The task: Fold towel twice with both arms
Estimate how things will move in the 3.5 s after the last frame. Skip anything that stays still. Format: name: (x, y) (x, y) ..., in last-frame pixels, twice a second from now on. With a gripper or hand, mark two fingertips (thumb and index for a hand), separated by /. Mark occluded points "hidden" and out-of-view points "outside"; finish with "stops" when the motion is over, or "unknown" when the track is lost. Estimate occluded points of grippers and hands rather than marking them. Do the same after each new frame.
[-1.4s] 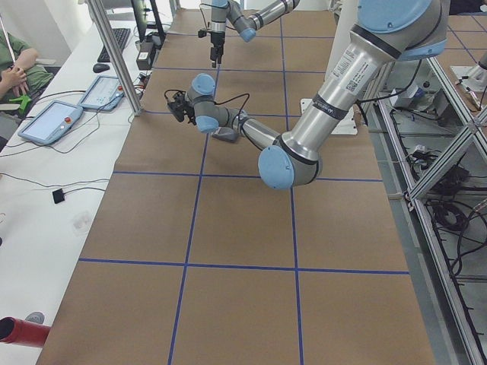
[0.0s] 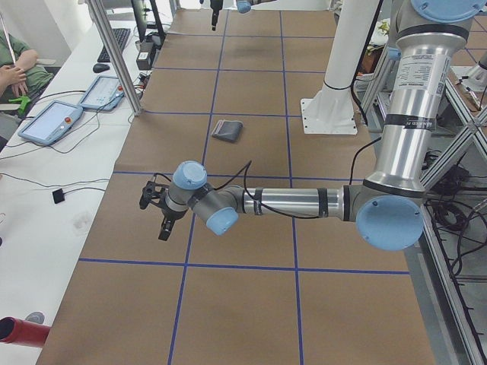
human hand on the left: (18, 68)/(26, 74) (17, 67)/(24, 73) (17, 67)/(25, 73) (17, 68)/(25, 73) (17, 68)/(25, 74) (19, 75)/(27, 80) (22, 81)/(29, 86) (24, 85)/(30, 90)
human hand on the right: (12, 82)/(17, 95) (11, 82)/(17, 95) (12, 82)/(17, 95) (12, 82)/(17, 95) (12, 82)/(17, 95) (15, 72)/(19, 84) (19, 62)/(21, 71) (21, 56)/(22, 64)
robot's left gripper: (162, 235)/(169, 212) (172, 256)/(179, 233) (192, 249)/(201, 225) (220, 259)/(227, 233) (219, 256)/(224, 229) (216, 258)/(221, 231) stops
robot's right gripper: (214, 28)/(216, 20) (220, 16)/(223, 10) (233, 4)/outside (244, 4)/outside (246, 5)/(249, 0) stops

